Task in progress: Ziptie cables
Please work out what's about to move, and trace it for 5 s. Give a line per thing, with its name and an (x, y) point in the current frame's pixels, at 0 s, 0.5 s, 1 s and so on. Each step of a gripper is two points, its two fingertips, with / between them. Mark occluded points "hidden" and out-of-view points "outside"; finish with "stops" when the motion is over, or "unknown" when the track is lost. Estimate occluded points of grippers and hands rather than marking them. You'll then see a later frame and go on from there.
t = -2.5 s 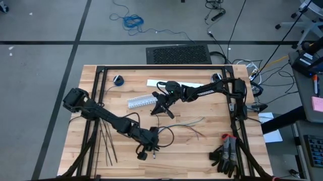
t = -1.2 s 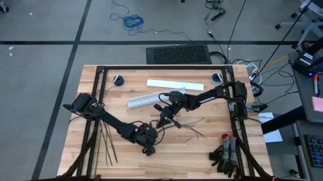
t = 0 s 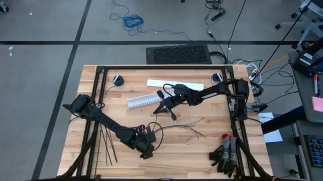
robot's left gripper: (151, 141)/(152, 142) (153, 143)/(154, 144) (150, 139)/(151, 140) (150, 133)/(150, 135) (150, 134)/(150, 135) (151, 134)/(151, 134) (150, 136)/(152, 140) (147, 134)/(150, 139) (150, 138)/(150, 138) (151, 132)/(151, 132) (151, 131)/(151, 131)
robot's right gripper: (153, 113)/(153, 113) (153, 106)/(153, 106) (157, 121)/(157, 121) (157, 124)/(157, 124) (154, 113)/(154, 113) (154, 116)/(154, 116) (155, 116)/(155, 116) (155, 116)/(155, 116) (155, 116)/(155, 116) (155, 117)/(155, 117) (154, 112)/(154, 112)

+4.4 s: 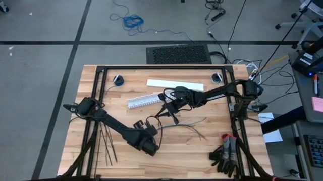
black zip tie: (158, 127) (158, 125) (162, 121) (165, 120) (164, 123) (163, 126) (162, 129) (162, 132) (163, 136) stops
robot's left gripper: (151, 132)/(151, 132) (151, 131)/(151, 131) (151, 131)/(151, 131) (151, 129)/(151, 129) (151, 127)/(151, 127) (151, 127)/(151, 127) (152, 124)/(152, 124) (150, 126)/(152, 128) (153, 118)/(155, 121) stops
robot's right gripper: (155, 116)/(155, 116) (154, 115)/(154, 115) (155, 109)/(155, 109) (157, 112)/(157, 112) (154, 108)/(154, 108) (154, 103)/(154, 103) (155, 116)/(155, 116) (154, 117)/(154, 117) (154, 123)/(154, 123) stops

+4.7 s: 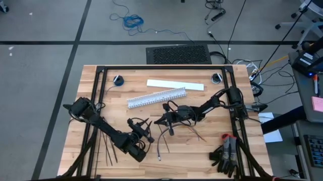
black zip tie: (164, 138) (164, 138) (164, 138) (164, 138) (165, 136) (167, 134) (169, 135) (170, 136) (171, 137) stops
robot's left gripper: (150, 118)/(152, 121) (157, 121)/(160, 123) (158, 120)/(160, 122) (158, 120)/(159, 122) (156, 120)/(156, 120) (158, 122)/(158, 122) (162, 124)/(162, 124) stops
robot's right gripper: (154, 123)/(154, 122) (154, 123)/(154, 123) (154, 123)/(154, 123) (154, 123)/(154, 123) (154, 122)/(154, 122) (157, 124)/(156, 120) (169, 120)/(169, 115) (187, 139)/(185, 135) (185, 145)/(183, 141) (179, 149)/(177, 145) (178, 148)/(177, 147)

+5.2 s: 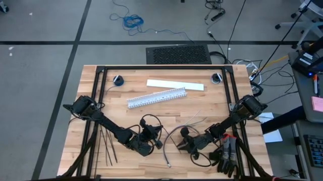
black zip tie: (172, 139) (172, 139) (171, 139) (170, 138) (170, 138) (168, 137) (166, 136) stops
robot's right gripper: (178, 148)/(177, 146) (178, 149)/(176, 145) (177, 147)/(175, 145) (175, 149)/(173, 146) (173, 148)/(172, 146) (171, 146)/(171, 145) (167, 141)/(167, 141) (165, 139)/(165, 139) stops

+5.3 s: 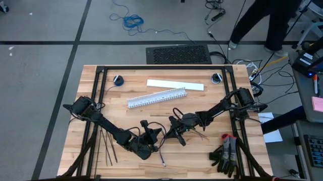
robot's right gripper: (164, 137)/(164, 137) (164, 136)/(164, 136) (163, 134)/(163, 134) (161, 130)/(161, 130) (163, 134)/(163, 134) (163, 134)/(163, 134) (162, 132)/(162, 132) (163, 134)/(163, 134) (164, 137)/(163, 133) (167, 135)/(166, 129) (166, 132)/(165, 127)

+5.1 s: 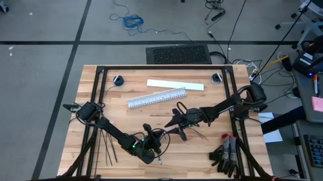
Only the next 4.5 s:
robot's left gripper: (164, 130)/(164, 130) (164, 130)/(164, 130) (164, 130)/(164, 130) (164, 130)/(164, 130) (164, 130)/(164, 130) (164, 132)/(164, 132) (165, 134)/(165, 134) (163, 134)/(164, 138) (159, 128)/(163, 133) (162, 127)/(166, 130)
robot's right gripper: (166, 132)/(164, 127) (164, 132)/(163, 128) (163, 133)/(162, 129) (162, 132)/(162, 131) (161, 131)/(161, 131) (160, 126)/(160, 126) (160, 125)/(160, 125) (160, 125)/(160, 125) (160, 120)/(160, 120) (159, 120)/(159, 120)

